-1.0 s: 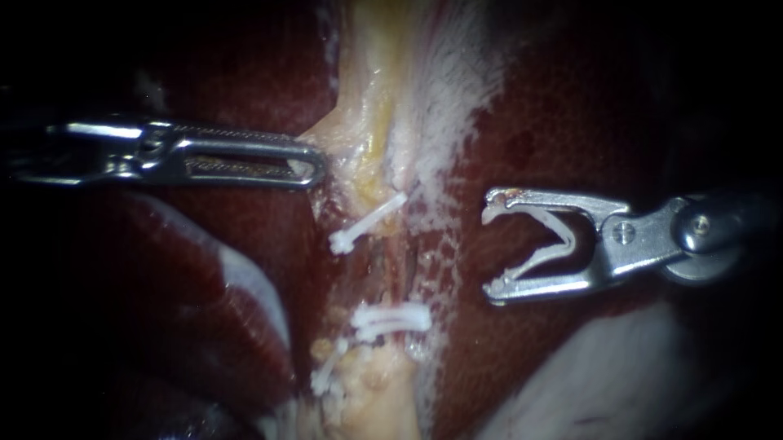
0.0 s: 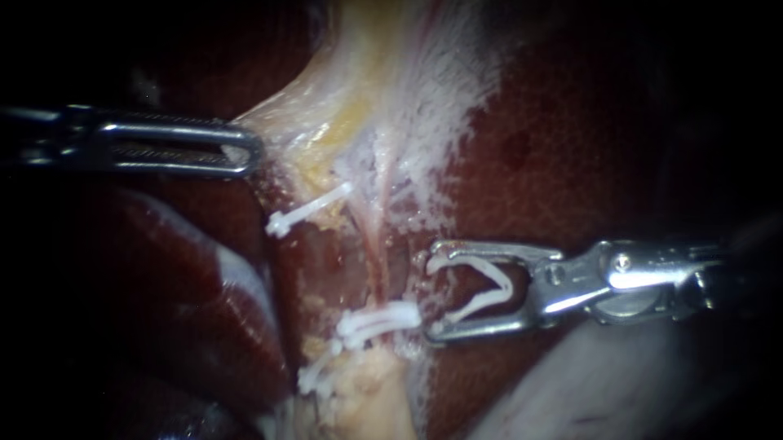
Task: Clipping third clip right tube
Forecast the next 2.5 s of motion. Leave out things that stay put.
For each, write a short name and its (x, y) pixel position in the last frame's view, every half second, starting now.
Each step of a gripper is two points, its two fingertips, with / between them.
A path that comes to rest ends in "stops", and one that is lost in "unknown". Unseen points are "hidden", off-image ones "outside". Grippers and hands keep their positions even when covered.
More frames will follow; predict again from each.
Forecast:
white surgical clip: (472, 290) (438, 281) (388, 296) (379, 299) stops
pale gallbladder tissue: (347, 105) (339, 115) stops
left gripper: (257, 144)/(262, 156) (245, 172)/(250, 185) (243, 178)/(248, 192) stops
right gripper: (431, 249)/(426, 335) (399, 243)/(391, 323) (349, 260)/(345, 340) (341, 267)/(335, 339) (337, 281)/(333, 329) (335, 292)/(335, 313)

